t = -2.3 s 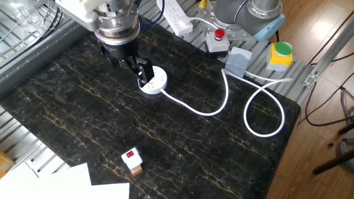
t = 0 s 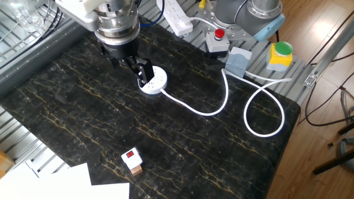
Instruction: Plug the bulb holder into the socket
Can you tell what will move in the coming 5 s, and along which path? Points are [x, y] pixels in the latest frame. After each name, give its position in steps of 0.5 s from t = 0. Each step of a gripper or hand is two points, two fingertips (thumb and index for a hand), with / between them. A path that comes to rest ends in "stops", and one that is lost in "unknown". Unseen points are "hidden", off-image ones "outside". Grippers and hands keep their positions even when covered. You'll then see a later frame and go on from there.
human hand: outside outside outside [252, 196]/[247, 191] [230, 197]/[225, 193] [215, 198]/[211, 195] stops
gripper: [143, 83]/[119, 67] [129, 78]/[129, 78] [112, 81]/[112, 80] [108, 79]/[108, 79] [120, 86]/[120, 86] [128, 111]/[128, 111] [129, 114]/[129, 114] [126, 102]/[126, 102] [131, 103]/[106, 113] [133, 120]/[104, 134] [145, 139]/[117, 154]

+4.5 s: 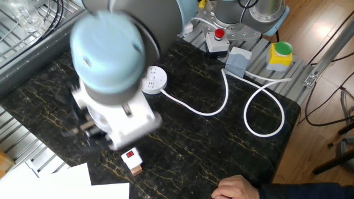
gripper: [134, 122]/[105, 136] [146, 141]/[118, 155] [146, 150]/[120, 164] [145, 147]/[119, 161] [150, 142]/[123, 157] [147, 148]/[119, 163] [146, 150]/[119, 165] [146, 149]/[119, 163] [143, 150]/[122, 161] [131, 153]/[130, 153] [123, 134]/[122, 134]

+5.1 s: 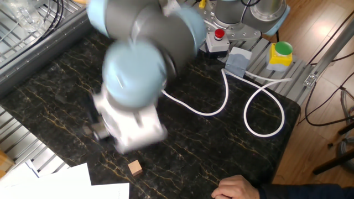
white bulb holder with red switch: hidden [113, 108] [120, 105] [117, 113] [122, 96] [119, 86] [107, 95] [110, 101] [110, 101] [113, 101] [118, 101]
round white power socket: hidden [152, 80] [152, 80] [176, 136] [116, 113] [100, 106] [97, 107] [111, 112] [107, 113] [106, 111] [111, 108]
human hand: [216, 198]/[212, 196] [215, 187]/[210, 182] [206, 134]/[202, 116] [216, 181]/[207, 176] [177, 125]/[168, 118] [155, 125]/[148, 119] [155, 112]/[149, 105] [167, 107]/[162, 101] [160, 96]/[154, 89] [160, 96]/[154, 90] [167, 106]/[161, 101]
gripper: [125, 137]/[125, 137] [113, 103]/[113, 103] [126, 98]/[125, 98] [122, 110]/[122, 110] [123, 100]/[122, 100] [126, 87]/[125, 87] [109, 92]/[108, 92] [108, 102]/[108, 102] [107, 103]/[107, 103] [111, 102]/[111, 103] [120, 103]/[120, 103]

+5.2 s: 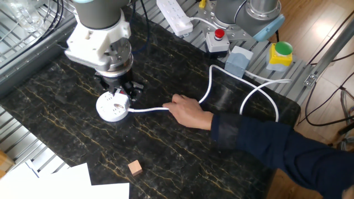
white bulb holder with red switch: [121, 101] [118, 101] [113, 99] [113, 96] [115, 95] [124, 97] [128, 103] [123, 103] [118, 103] [114, 107] [114, 109]
round white power socket: [112, 107] [116, 105] [126, 106] [136, 110] [150, 109] [128, 104] [129, 103] [131, 105] [136, 109] [129, 109] [128, 110]
human hand: [169, 111]/[163, 105] [172, 111]/[165, 106] [179, 110]/[172, 105] [183, 112]/[177, 107] [180, 127]/[173, 123] [164, 93]/[156, 88] [161, 97]/[154, 93] [153, 103]/[148, 99] [156, 101]/[150, 98] [150, 101]/[144, 99] [150, 102]/[143, 100]
gripper: [126, 100]/[126, 100] [126, 102]/[125, 102] [119, 100]/[119, 99] [116, 96]/[115, 96] [118, 96]/[117, 96] [128, 98]/[128, 98] [134, 105]/[134, 105] [128, 104]/[128, 104] [124, 103]/[124, 103] [120, 108]/[120, 108] [119, 110]/[119, 110]

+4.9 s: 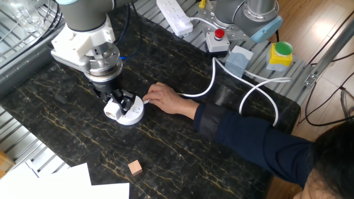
round white power socket: [128, 110] [128, 111] [128, 111] [128, 111] [127, 111] [127, 111] [127, 112] [127, 112] [126, 113] [124, 114] [123, 115]
gripper: [119, 110]/[119, 110] [119, 110]/[119, 110] [120, 110]/[120, 110] [120, 111]/[120, 111] [120, 111]/[120, 111] [120, 111]/[120, 111] [120, 111]/[120, 111] [120, 112]/[120, 112] [120, 114]/[119, 113] [118, 116]/[118, 116] [117, 117]/[116, 117]

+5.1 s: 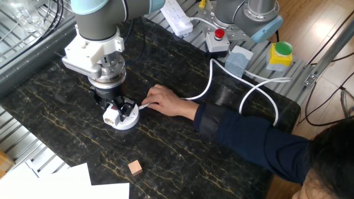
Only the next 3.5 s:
gripper: [117, 118]/[116, 117] [128, 119]/[106, 111] [129, 117]/[102, 110] [128, 116]/[102, 110] [121, 108]/[112, 106] [116, 109]/[115, 109] [114, 111]/[114, 110] [113, 101]/[112, 101]

